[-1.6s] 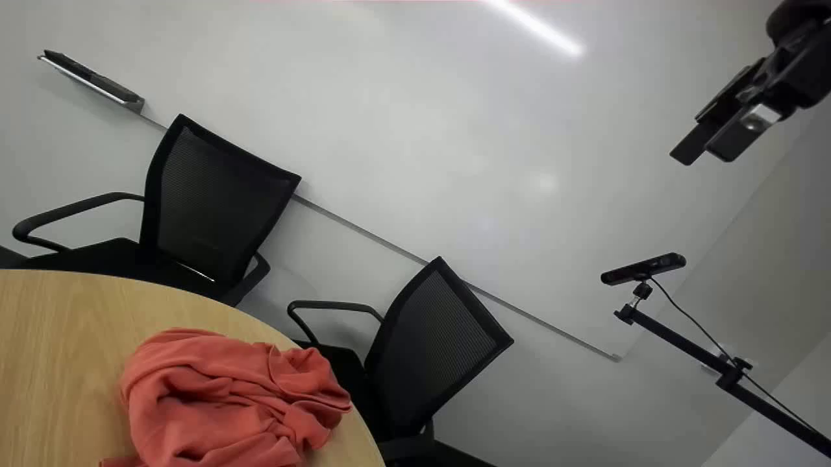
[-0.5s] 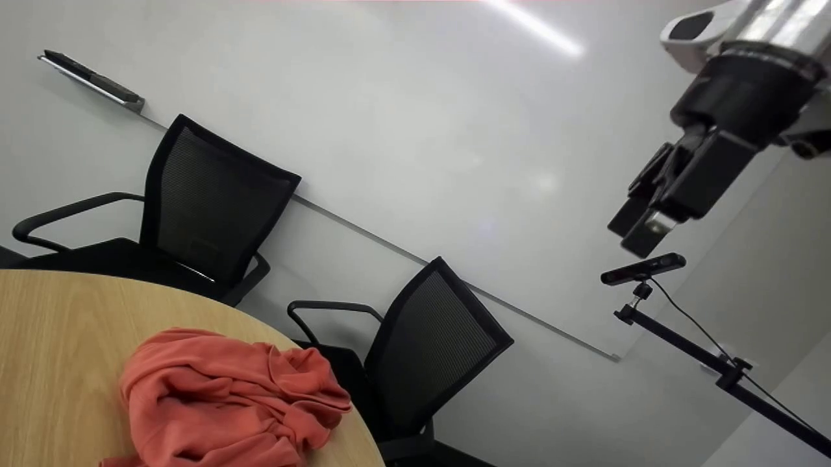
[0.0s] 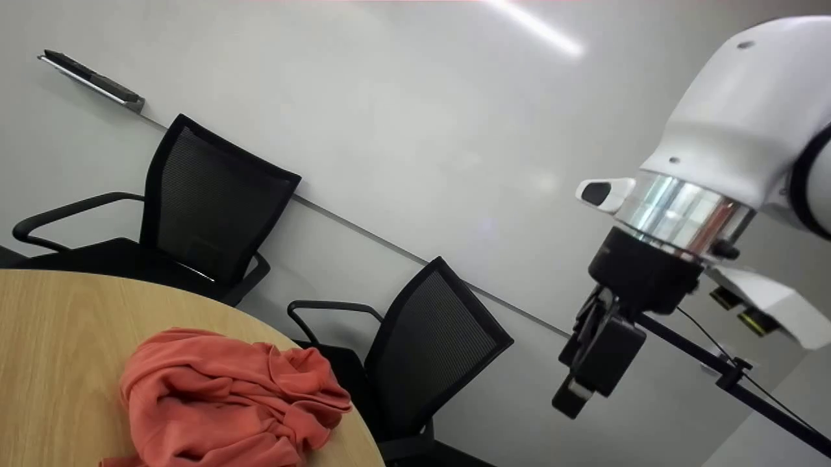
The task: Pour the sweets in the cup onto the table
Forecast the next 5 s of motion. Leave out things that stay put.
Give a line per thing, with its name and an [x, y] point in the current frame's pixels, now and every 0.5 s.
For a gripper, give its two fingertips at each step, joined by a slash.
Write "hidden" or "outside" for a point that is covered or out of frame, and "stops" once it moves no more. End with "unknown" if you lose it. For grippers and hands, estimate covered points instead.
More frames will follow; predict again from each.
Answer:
gripper: [563, 362]/[560, 404] [562, 381]/[557, 426] [504, 423]/outside outside outside outside outside outside outside outside [384, 460]/[382, 462]

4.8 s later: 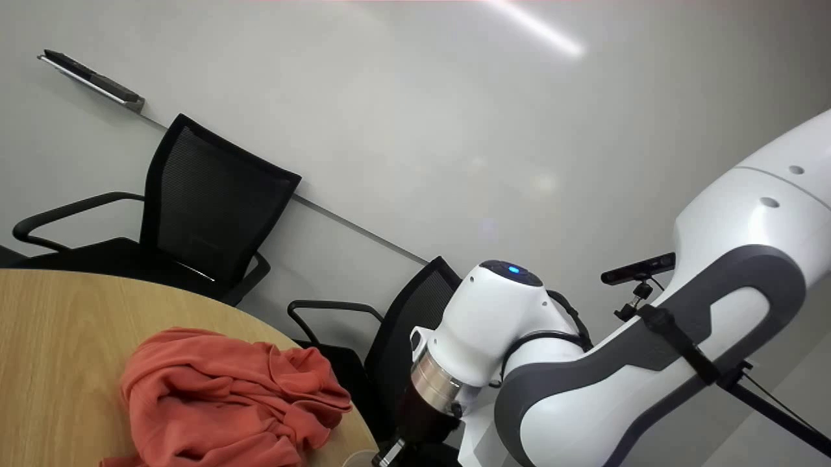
clear plastic cup: [361, 466] [362, 458] [364, 449] [364, 443] [361, 442] [363, 436] [368, 432] [369, 434] [370, 433] [372, 433] [377, 421]
wrapped sweets: hidden hidden hidden [360, 446] [358, 444] [360, 436] [367, 427] [369, 429] [370, 430] [372, 431] [376, 423]
gripper: outside [386, 436]/[384, 438] [385, 424]/[383, 426] [384, 427]/[382, 429] [383, 430]/[381, 432] [386, 423]/[383, 424] [399, 417]/[396, 418] [398, 428]/[395, 428] [396, 440]/[393, 441] [399, 446]/[396, 446] [405, 431]/[402, 431]

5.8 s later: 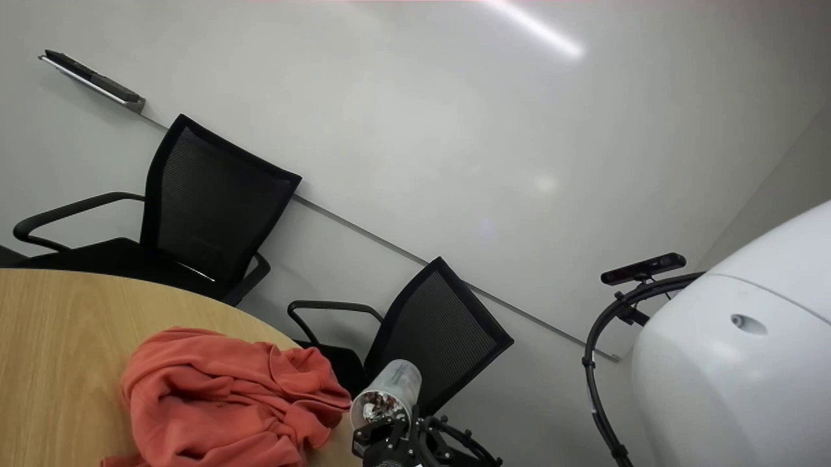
clear plastic cup: [387, 397] [390, 391] [393, 385] [392, 383] [373, 396] [355, 407] [346, 417] [349, 434] [363, 449] [364, 461] [366, 460]
gripper: [414, 413]/[412, 412] [418, 410]/[415, 410] [419, 404]/[417, 403] [423, 397]/[420, 396] [412, 404]/[409, 403] [382, 417]/[379, 417] [374, 413]/[372, 414] [372, 425]/[369, 426] [389, 443]/[387, 445] [387, 466]/outside [387, 463]/[384, 464]

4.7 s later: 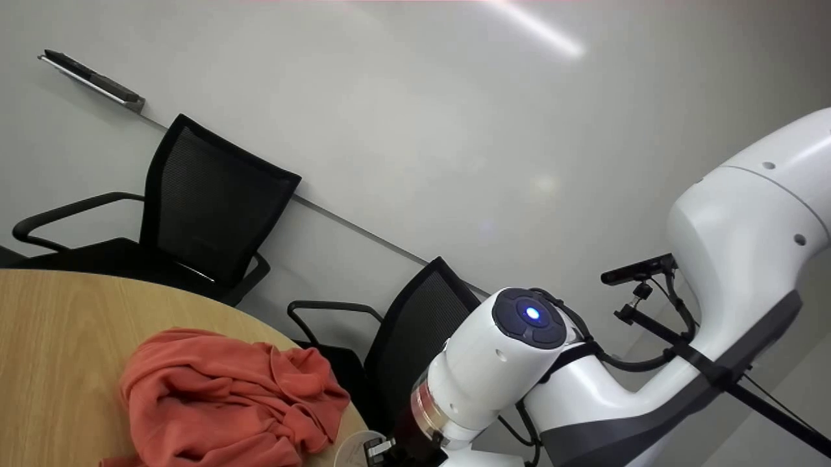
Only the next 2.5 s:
clear plastic cup: [364, 464] [367, 459] [370, 453] [373, 451] [379, 452] [381, 458]
gripper: outside [391, 457]/[388, 457] [394, 452]/[391, 452] [395, 465]/[392, 465] outside [418, 460]/[370, 453]

